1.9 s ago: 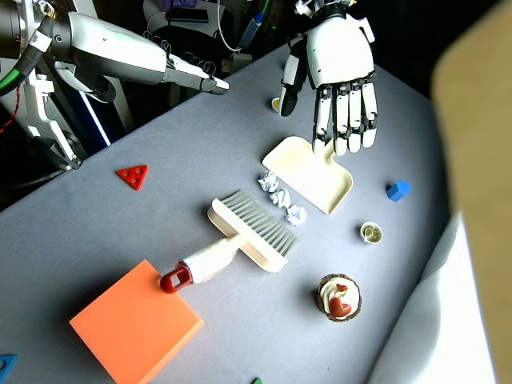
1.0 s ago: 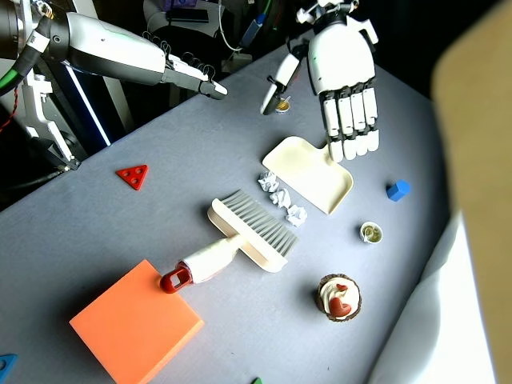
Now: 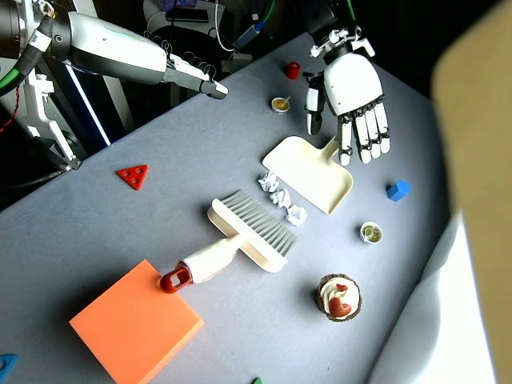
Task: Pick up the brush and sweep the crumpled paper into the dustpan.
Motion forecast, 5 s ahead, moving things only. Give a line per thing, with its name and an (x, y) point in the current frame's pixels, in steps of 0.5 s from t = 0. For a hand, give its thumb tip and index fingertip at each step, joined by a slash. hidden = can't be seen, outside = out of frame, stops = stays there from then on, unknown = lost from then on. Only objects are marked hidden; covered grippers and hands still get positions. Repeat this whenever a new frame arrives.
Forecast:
cream dustpan: (310, 173) (310, 173) (308, 172) (304, 167) (301, 163) (306, 171) (310, 183) (313, 186) (313, 187) stops
left robot hand: (106, 70)/(226, 96) (107, 72)/(227, 100) (117, 74)/(235, 103) (134, 81)/(240, 108) (145, 99)/(242, 117) (145, 153)/(240, 141) (170, 184)/(245, 189) (189, 214)/(251, 228) (194, 252)/(245, 284) (202, 257)/(258, 303) (200, 256)/(230, 313)
right robot hand: (313, 134)/(345, 165) (315, 135)/(344, 164) (311, 141)/(339, 166) (315, 141)/(336, 161) (319, 142)/(335, 159) (326, 149)/(341, 167) (330, 160)/(345, 177) (334, 162)/(350, 180) (334, 164)/(350, 182) stops

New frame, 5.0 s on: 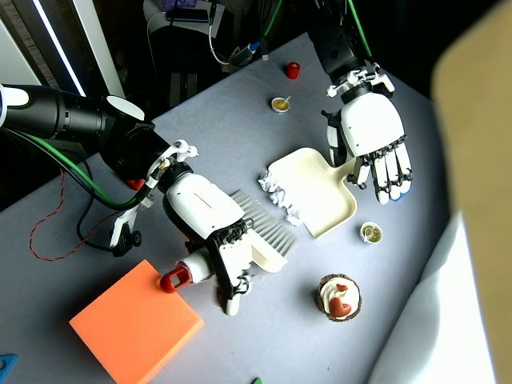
cream brush with red handle tip: (236, 241) (241, 221) (245, 201) (248, 193) (249, 200) (252, 203) (266, 189) (278, 184) (286, 182) (298, 183) (298, 173)
left robot hand: (200, 256)/(230, 313) (210, 251)/(241, 278) (220, 246)/(251, 243) (226, 242)/(257, 224) (226, 241)/(257, 229) (230, 236)/(259, 230) (250, 219)/(277, 213) (261, 215)/(286, 210) (268, 214)/(291, 205) (277, 220)/(305, 209) (285, 207)/(310, 198)

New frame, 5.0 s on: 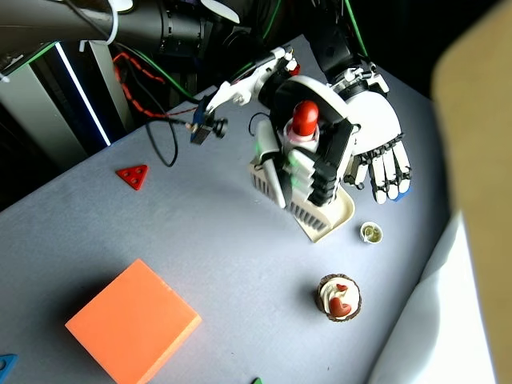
cream brush with red handle tip: (298, 173) (295, 175) (295, 174) (301, 168) (307, 172) (301, 189) (294, 192) (273, 188) (234, 199) (218, 248) (216, 259)
left robot hand: (285, 207)/(310, 198) (281, 207)/(305, 199) (277, 206)/(302, 196) (285, 201)/(308, 190) (288, 207)/(311, 194) (280, 234)/(301, 220) (279, 245)/(299, 226) (262, 241)/(284, 221) (214, 244)/(254, 228) (199, 234)/(293, 242) (184, 201)/(305, 221)
right robot hand: (334, 167)/(350, 183) (336, 167)/(352, 183) (336, 166)/(352, 182) (336, 166)/(351, 182) (336, 166)/(352, 182) (334, 166)/(353, 181) (333, 164)/(352, 179) (328, 165)/(360, 192) (329, 168)/(366, 197) (342, 159)/(379, 187) (339, 155)/(379, 187)

